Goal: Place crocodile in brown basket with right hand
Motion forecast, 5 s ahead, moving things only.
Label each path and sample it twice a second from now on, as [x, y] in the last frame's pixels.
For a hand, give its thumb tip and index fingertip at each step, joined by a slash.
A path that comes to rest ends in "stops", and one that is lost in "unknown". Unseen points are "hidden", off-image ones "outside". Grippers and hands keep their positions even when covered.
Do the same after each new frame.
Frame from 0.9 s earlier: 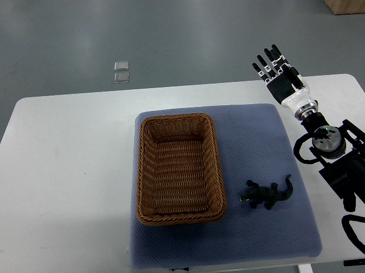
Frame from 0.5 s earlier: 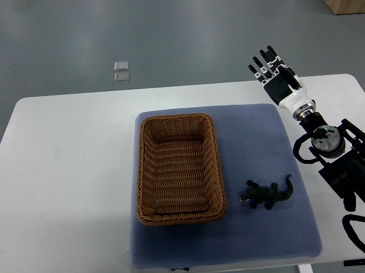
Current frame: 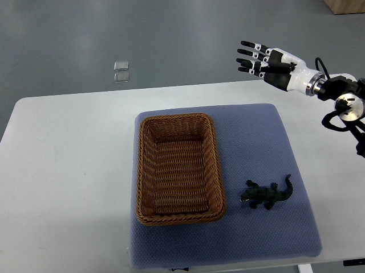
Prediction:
dark green toy crocodile: [267, 194] [267, 194] [267, 194] [267, 194] [267, 194] [267, 194] [267, 194] [269, 194] [273, 189] [277, 177] [273, 167]
right robot hand: [263, 69]/[242, 43] [279, 108]/[259, 77] [290, 147]/[264, 115] [290, 179]/[259, 146] [272, 205]/[241, 169] [276, 210]/[246, 176] [278, 212]/[251, 182] [280, 206]/[255, 186] [284, 198]/[261, 180] [291, 186]/[268, 170] [288, 176]/[264, 160]

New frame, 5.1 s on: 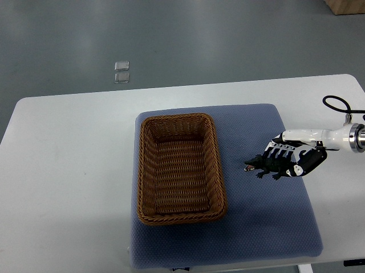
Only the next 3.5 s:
dark green toy crocodile: [272, 165] [235, 152] [198, 139] [173, 138] [171, 155] [176, 167] stops
right robot hand: [287, 173]/[263, 159] [251, 159]/[228, 145] [214, 145]/[194, 132] [188, 144]/[170, 130] [183, 161]/[165, 145] [189, 170]/[164, 146] [189, 131]/[166, 94] [245, 65]/[227, 33]

